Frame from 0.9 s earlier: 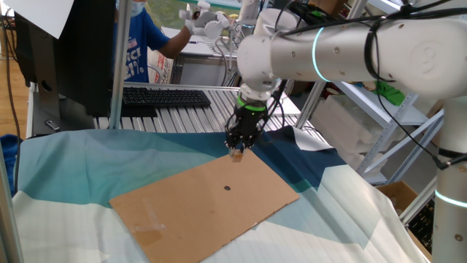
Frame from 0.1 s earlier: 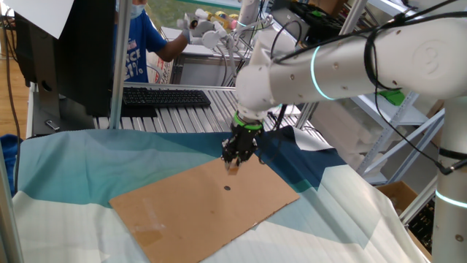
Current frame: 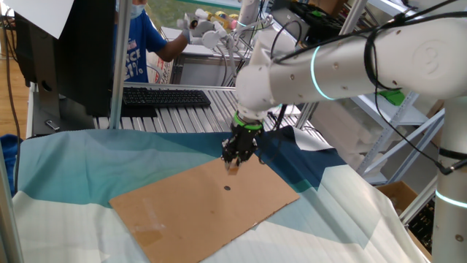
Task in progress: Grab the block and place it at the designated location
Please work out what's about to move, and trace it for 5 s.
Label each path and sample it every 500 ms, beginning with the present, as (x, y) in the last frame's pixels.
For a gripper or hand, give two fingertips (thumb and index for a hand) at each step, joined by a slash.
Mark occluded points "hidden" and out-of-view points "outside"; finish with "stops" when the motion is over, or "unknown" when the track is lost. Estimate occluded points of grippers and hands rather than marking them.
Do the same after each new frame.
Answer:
small wooden block: (233, 169) (230, 172) (228, 176) (228, 178) (228, 182) stops
black robot gripper: (227, 169)/(238, 168) (225, 172)/(236, 172) (222, 176)/(233, 175) (222, 178)/(233, 178) (223, 182)/(234, 181) (224, 183)/(235, 182) (223, 185)/(234, 183) (223, 186)/(235, 184) (223, 180)/(238, 179) (224, 175)/(241, 175) (225, 170)/(244, 171)
human hand on the right: (190, 25)/(196, 22) (188, 28)/(193, 24) (186, 30)/(191, 27) (187, 33)/(192, 29) (187, 35)/(192, 32) (188, 36)/(193, 32) (188, 37)/(193, 34) (188, 38)/(193, 34) (188, 34)/(190, 27) (189, 29)/(188, 19) (190, 26)/(186, 13)

